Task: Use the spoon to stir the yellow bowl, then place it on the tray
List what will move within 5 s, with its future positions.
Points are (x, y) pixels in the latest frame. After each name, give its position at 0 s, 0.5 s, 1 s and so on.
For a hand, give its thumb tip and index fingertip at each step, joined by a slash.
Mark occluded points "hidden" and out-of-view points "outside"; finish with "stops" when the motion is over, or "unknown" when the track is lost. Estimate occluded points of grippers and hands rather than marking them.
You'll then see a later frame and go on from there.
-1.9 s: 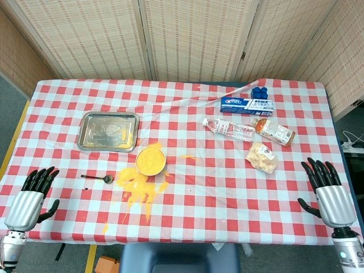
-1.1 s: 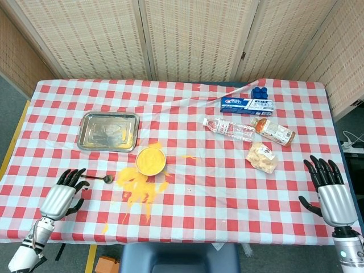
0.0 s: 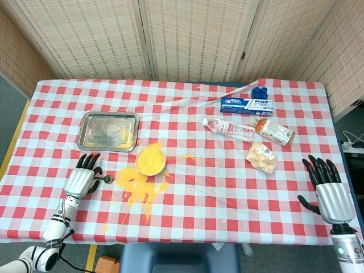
dark metal spoon: (98, 179) (98, 179) (98, 179) (97, 177) (99, 174) (113, 170) (144, 162) stops
left robot hand: (98, 181)/(101, 173) (102, 180)/(104, 176) (101, 180)/(102, 176) (100, 178)/(101, 175) (102, 176)/(104, 172) (115, 172)/(117, 169) (147, 164)/(149, 160) (147, 163)/(149, 158) (133, 157)/(135, 153) (129, 155)/(131, 152) (129, 158)/(130, 155)

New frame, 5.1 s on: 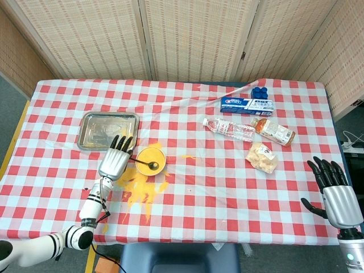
dark metal spoon: (144, 163) (144, 168) (147, 171) (152, 173) stops
left robot hand: (129, 159)/(130, 156) (129, 171)/(131, 167) (135, 181)/(137, 176) (144, 186)/(148, 181) (144, 188)/(150, 180) (139, 191)/(144, 179) (146, 194)/(149, 185) (149, 192)/(152, 187) (152, 188)/(153, 184) (153, 187)/(154, 183) (155, 186)/(155, 182)

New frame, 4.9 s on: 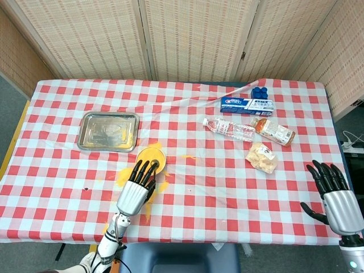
dark metal spoon: (155, 173) (153, 173) (153, 175) (151, 169) (147, 169) (143, 166) (142, 161) (143, 163) (142, 165) (140, 160) (140, 159)
left robot hand: (155, 186)/(155, 182) (154, 186)/(154, 182) (154, 183)/(153, 179) (147, 177)/(147, 173) (142, 174)/(142, 171) (137, 168)/(136, 165) (136, 164)/(135, 160) (137, 166)/(137, 163) (136, 167)/(135, 164) (131, 161)/(131, 158) (135, 162)/(134, 159)

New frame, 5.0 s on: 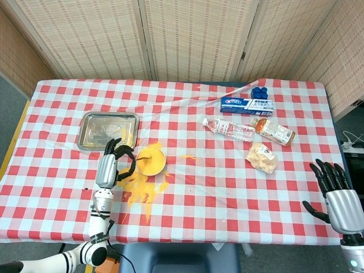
dark metal spoon: (140, 159) (140, 156) (142, 156) (141, 158) (140, 158) (140, 157) (140, 164) (143, 165) (142, 165) (137, 160) (136, 159)
left robot hand: (135, 162)/(134, 159) (134, 159)/(133, 156) (136, 162)/(135, 159) (135, 162)/(134, 159) (133, 161)/(133, 158) (133, 161)/(132, 158) (134, 167)/(133, 164) (135, 168)/(134, 165) (132, 167)/(132, 164) (127, 160)/(126, 157) (127, 158)/(127, 155)

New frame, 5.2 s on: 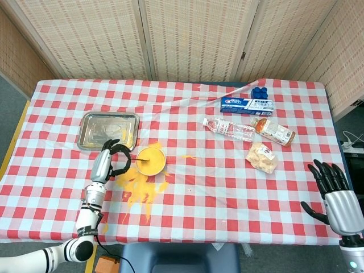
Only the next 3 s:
dark metal spoon: (137, 160) (137, 159) (140, 163) (134, 153) (121, 134) (110, 124) (107, 122)
left robot hand: (130, 160)/(129, 157) (130, 160)/(129, 157) (131, 162)/(131, 158) (124, 152)/(124, 149) (112, 133)/(111, 130) (103, 123)/(102, 120) (101, 124)/(99, 121)
right robot hand: (302, 202)/(308, 165) (301, 204)/(308, 166) (302, 203)/(308, 166) (303, 203)/(309, 166) (305, 202)/(313, 164) (307, 200)/(316, 162) (307, 199)/(316, 162)

